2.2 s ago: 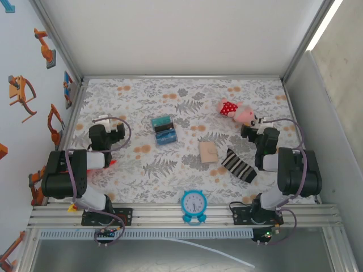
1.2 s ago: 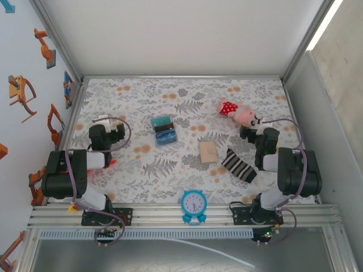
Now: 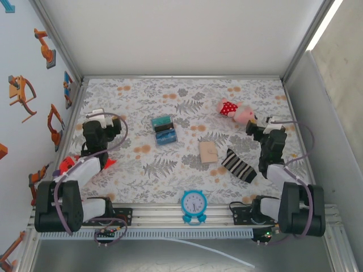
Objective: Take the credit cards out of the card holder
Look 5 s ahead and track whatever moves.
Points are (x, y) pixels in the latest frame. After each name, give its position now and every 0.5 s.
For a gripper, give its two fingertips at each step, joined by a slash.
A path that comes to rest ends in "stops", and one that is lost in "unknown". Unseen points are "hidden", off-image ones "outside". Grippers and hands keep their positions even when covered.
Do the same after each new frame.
beige card holder: (208, 152) (208, 152) (208, 152) (208, 152) (208, 152) (208, 151) (203, 149) (193, 146) (188, 142) (187, 141) (185, 139)
robot's left gripper: (94, 120)/(114, 117) (89, 126)/(109, 118) (115, 140)/(133, 134) (119, 145)/(136, 138) (117, 145)/(135, 137) (119, 141)/(136, 133) (122, 137)/(138, 128) (139, 137)/(154, 129) (168, 136)/(182, 132) (174, 137)/(186, 133) (180, 135)/(187, 133)
robot's right gripper: (254, 119)/(274, 123) (233, 127)/(252, 130) (207, 147)/(227, 147) (198, 152)/(217, 152) (197, 157)/(216, 156) (200, 157)/(214, 156) (195, 155)/(207, 154) (188, 152)/(198, 150) (183, 148)/(193, 145) (182, 147)/(191, 144) (180, 144)/(189, 140)

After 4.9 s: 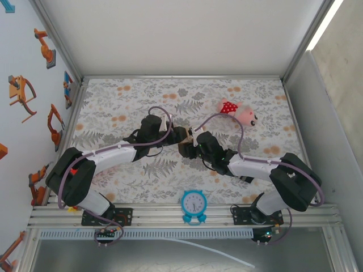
beige card holder: (186, 140) (183, 137) (170, 134) (172, 138) (175, 140) (175, 139) (175, 139) (174, 137) (175, 134) stops
robot's left gripper: (179, 135)/(187, 133) (181, 132)/(184, 132) (169, 128)/(171, 128) (171, 133)/(172, 134) (173, 134)/(174, 135) (174, 133)/(175, 135) (174, 132)/(175, 134) (173, 130)/(176, 134) (167, 134)/(171, 138) (171, 137)/(173, 139) (174, 136)/(175, 137)
robot's right gripper: (180, 144)/(189, 141) (177, 143)/(190, 138) (177, 140)/(193, 131) (175, 148)/(185, 137) (170, 152)/(177, 141) (173, 148)/(178, 140) (175, 144)/(177, 141) (175, 142)/(176, 140) (177, 138)/(178, 137) stops

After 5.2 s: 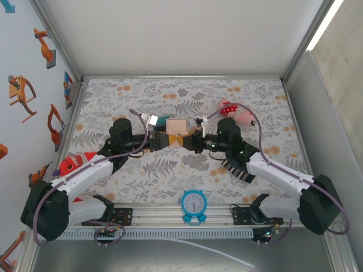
robot's right gripper: (178, 138)/(180, 136) (192, 132)/(200, 131) (187, 133)/(193, 132) (182, 135)/(189, 134) (181, 135)/(189, 134) (186, 133)/(187, 133) (189, 131)/(193, 131) (192, 131)/(200, 131) (188, 129)/(194, 129) (188, 127)/(192, 126) (188, 127)/(190, 127)

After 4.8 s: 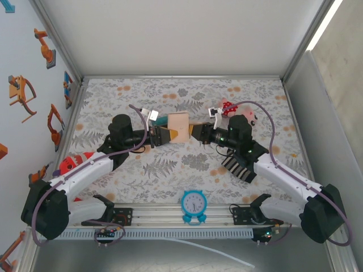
beige card holder: (179, 128) (179, 128) (179, 127) (179, 126) (180, 133) (184, 133) (186, 132) stops
robot's left gripper: (177, 134)/(177, 134) (177, 135)/(177, 135) (177, 133)/(177, 134) (177, 132)/(178, 133) (179, 134)/(182, 135) (181, 134)/(186, 134) (184, 134)/(190, 133) (183, 135)/(189, 134) (184, 135)/(187, 135) stops
robot's right gripper: (188, 127)/(190, 126) (188, 128)/(189, 127) (186, 126)/(187, 125) (188, 125)/(188, 125) (189, 131)/(189, 131) (192, 131)/(192, 131) (194, 131)/(195, 131) (198, 131)/(198, 131) (200, 131)/(200, 131) (197, 132)/(198, 132) (195, 134)/(200, 133)

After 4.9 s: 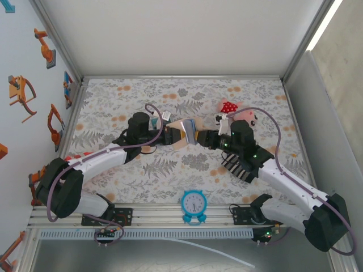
robot's right gripper: (195, 133)/(200, 133) (197, 134)/(198, 134) (193, 134)/(200, 133) (189, 137)/(198, 135) (188, 140)/(197, 136) (190, 138)/(198, 136) (196, 134)/(203, 132) (196, 134)/(205, 132) (201, 131)/(210, 130) (203, 128)/(213, 127) (204, 128)/(216, 127)

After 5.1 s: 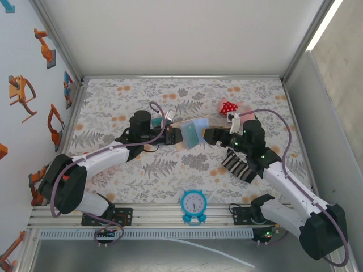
beige card holder: (192, 132) (192, 130) (193, 129) (197, 130) (204, 136) (200, 145) (197, 151) (200, 154) (197, 153) stops
robot's left gripper: (189, 137)/(190, 137) (190, 134)/(190, 134) (190, 134)/(190, 134) (182, 134)/(186, 134) (157, 133)/(172, 133) (152, 136)/(170, 136) (154, 138)/(172, 139) (160, 142)/(179, 144) (159, 142)/(178, 144) (158, 142)/(177, 143) (155, 143)/(174, 141)
robot's right gripper: (203, 130)/(215, 129) (198, 132)/(206, 132) (202, 129)/(203, 128) (205, 131)/(205, 131) (212, 136)/(213, 136) (204, 145)/(204, 145) (203, 149)/(203, 149) (205, 154)/(206, 154) (203, 152)/(204, 152) (202, 147)/(210, 150) (218, 145)/(226, 148)

